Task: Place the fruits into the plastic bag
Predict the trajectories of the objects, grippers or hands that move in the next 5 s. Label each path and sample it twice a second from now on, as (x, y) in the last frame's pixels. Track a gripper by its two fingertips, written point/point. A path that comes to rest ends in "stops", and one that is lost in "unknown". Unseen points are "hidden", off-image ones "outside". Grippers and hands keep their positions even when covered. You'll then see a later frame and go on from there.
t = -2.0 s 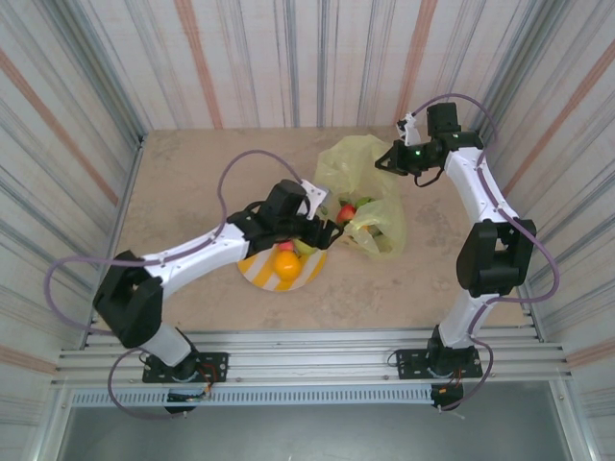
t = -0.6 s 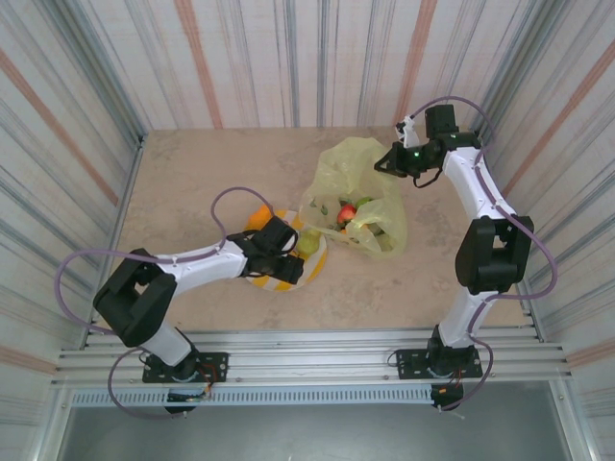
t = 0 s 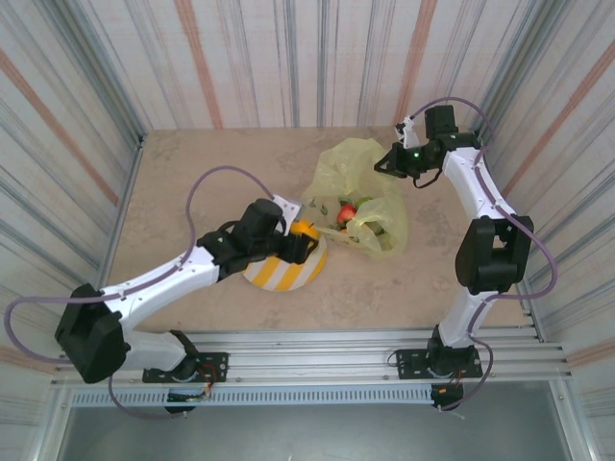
large orange: (304, 233) (343, 201) (359, 219) (375, 237) stops
robot's left gripper: (292, 233)/(315, 243) (332, 202)/(355, 211) (363, 218)/(383, 229) (366, 228)/(387, 239) (364, 225)/(387, 238) (348, 223)/(371, 239) (302, 225)/(326, 235) (246, 210)/(276, 211) (250, 206)/(278, 209) (248, 212)/(274, 215) (248, 218)/(272, 220)

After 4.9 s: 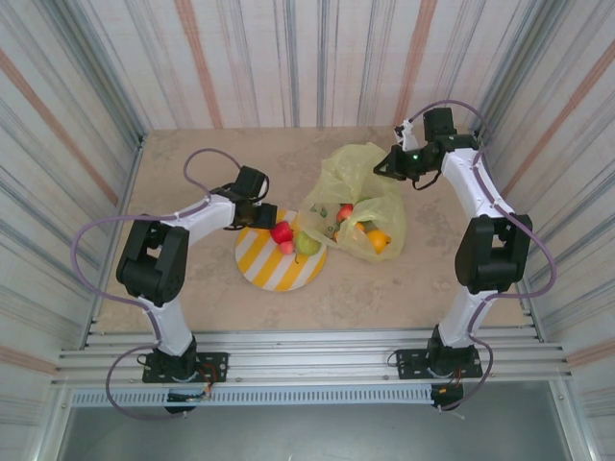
orange mango: hidden hidden (255, 208) (297, 215) (333, 217) (346, 211) (359, 206) stops
robot's left gripper: (247, 218)/(272, 220) (249, 219)/(272, 220) (246, 219)/(265, 220) (283, 212)/(302, 216) (333, 211)/(350, 218) (353, 202)/(370, 210) (353, 203)/(375, 212) (338, 204)/(362, 216) (319, 219)/(342, 234) (291, 227)/(314, 242) (257, 231)/(285, 233)

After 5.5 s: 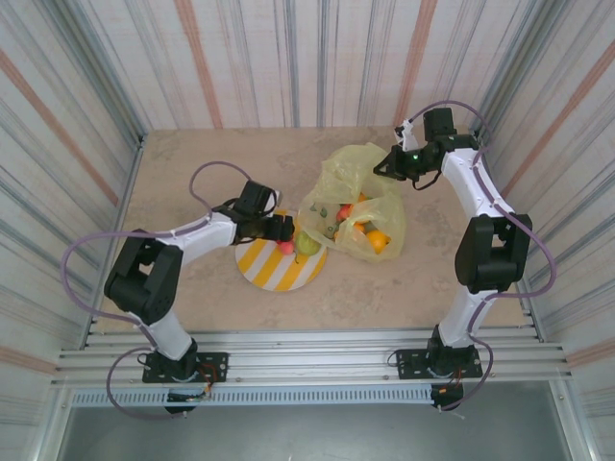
red bell pepper: (282, 231) hidden hidden hidden (307, 217) (326, 209) hidden (328, 222) stops
robot's left gripper: (265, 227)/(293, 230) (258, 228)/(285, 229) (263, 231)/(285, 232) (260, 225)/(280, 226) (305, 218)/(324, 226) (327, 208)/(346, 217) (322, 203)/(342, 210) (320, 203)/(344, 212) (318, 208)/(340, 218) (286, 221)/(309, 230) (268, 244)/(292, 248)

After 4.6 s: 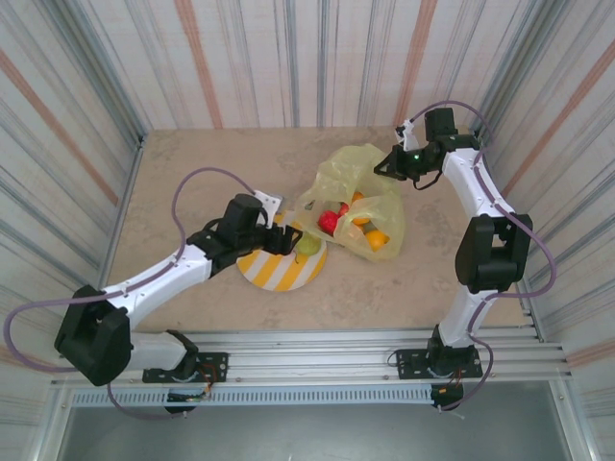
small pink peach: hidden hidden hidden hidden hidden (305, 213) (338, 217) (362, 220) hidden hidden hidden
robot's left gripper: (277, 226)/(300, 234) (268, 246)/(291, 251) (274, 249)/(294, 252) (280, 248)/(296, 250) (280, 245)/(293, 247) (286, 217)/(298, 220) (332, 209)/(344, 213) (363, 214)/(375, 220) (358, 213)/(375, 221) (334, 209)/(352, 217) (302, 213)/(321, 223)

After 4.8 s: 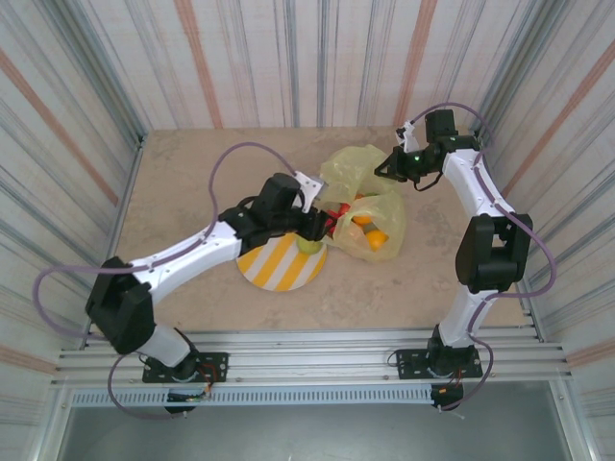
green pear: (308, 242) (308, 242) (308, 242) (308, 242) (308, 242) (308, 242) (311, 221) (323, 212) (348, 220) hidden hidden
robot's left gripper: (317, 212)/(335, 221) (283, 220)/(304, 230) (276, 235)/(301, 248) (288, 240)/(314, 258) (300, 235)/(322, 250) (290, 241)/(309, 252) (276, 221)/(296, 230) (320, 208)/(336, 218) (342, 214)/(358, 226) (361, 206)/(377, 218) (365, 207)/(383, 220)

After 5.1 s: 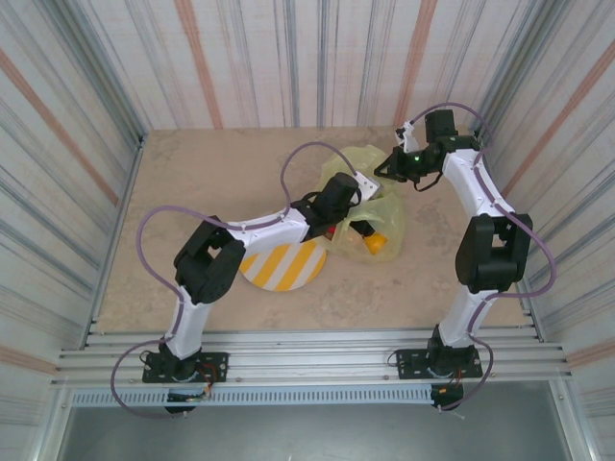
robot's left gripper: (365, 205)/(384, 219) (358, 206)/(378, 221) (325, 184)/(347, 198) (309, 186)/(333, 201) (315, 189)/(337, 204) (326, 191)/(330, 194) (331, 191)/(331, 191) (330, 192)/(330, 192) (327, 192)/(327, 192) (326, 192)/(327, 192) (322, 182)/(322, 182)
robot's right gripper: (375, 173)/(375, 173) (375, 174)/(375, 174) (375, 174)/(375, 174) (375, 175)/(375, 175) (375, 175)/(375, 175) (371, 170)/(371, 170) (364, 147)/(379, 153) (369, 155)/(400, 159) (356, 232)/(389, 224) (360, 239)/(382, 232) (389, 202)/(389, 202)

